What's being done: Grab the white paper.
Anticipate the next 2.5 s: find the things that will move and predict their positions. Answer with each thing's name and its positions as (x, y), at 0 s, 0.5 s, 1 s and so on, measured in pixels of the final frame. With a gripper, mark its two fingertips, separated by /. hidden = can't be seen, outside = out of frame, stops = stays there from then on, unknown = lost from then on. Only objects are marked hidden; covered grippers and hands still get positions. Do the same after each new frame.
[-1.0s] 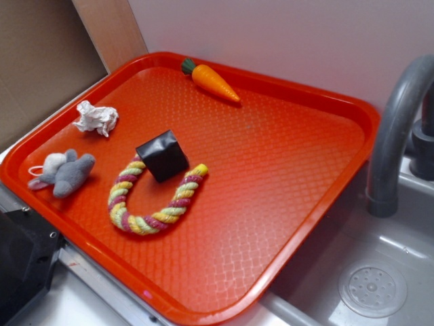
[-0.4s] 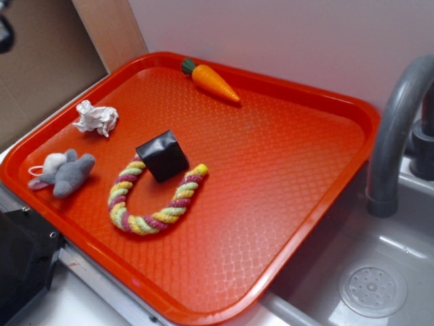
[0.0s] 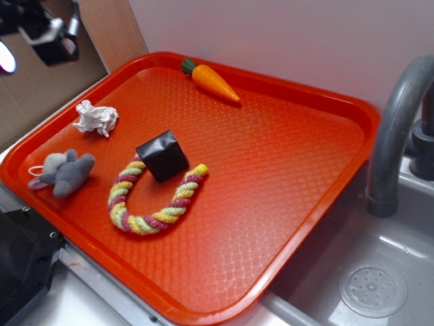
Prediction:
crumpled white paper: (96, 118) (96, 118) (98, 118) (102, 118) (106, 117) (88, 120)
black robot gripper: (4, 77)/(53, 63) (41, 102)/(92, 83) (64, 120)/(112, 100) (83, 130)/(128, 113) (91, 127)/(128, 116) (75, 125)/(107, 124)

